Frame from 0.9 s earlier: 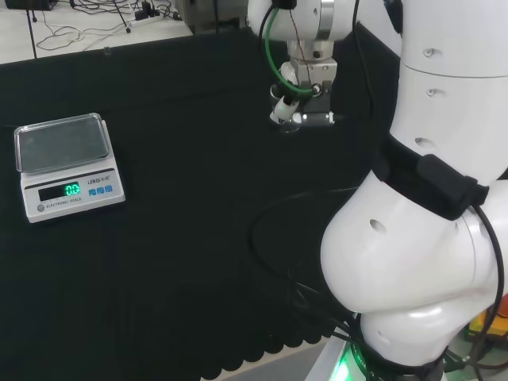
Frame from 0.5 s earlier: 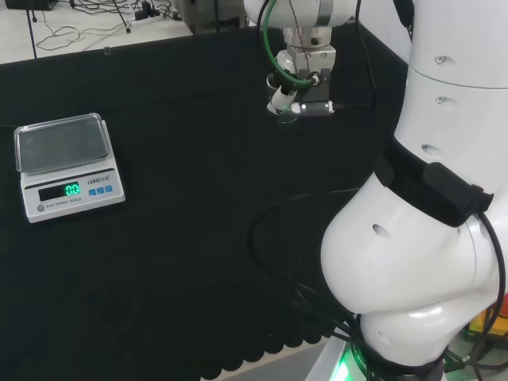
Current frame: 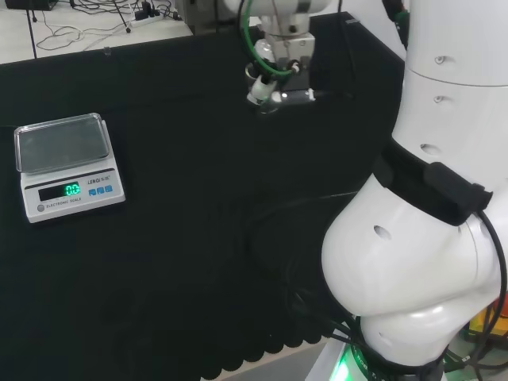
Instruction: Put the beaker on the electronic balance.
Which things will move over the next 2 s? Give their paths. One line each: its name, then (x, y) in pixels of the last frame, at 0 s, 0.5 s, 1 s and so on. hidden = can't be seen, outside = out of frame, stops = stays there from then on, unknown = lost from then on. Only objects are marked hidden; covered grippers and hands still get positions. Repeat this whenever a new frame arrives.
clear glass beaker: (265, 89) (204, 80) (135, 84) (87, 116) (58, 136)
robot's hand: (254, 93) (195, 84) (118, 85) (51, 129) (46, 146)

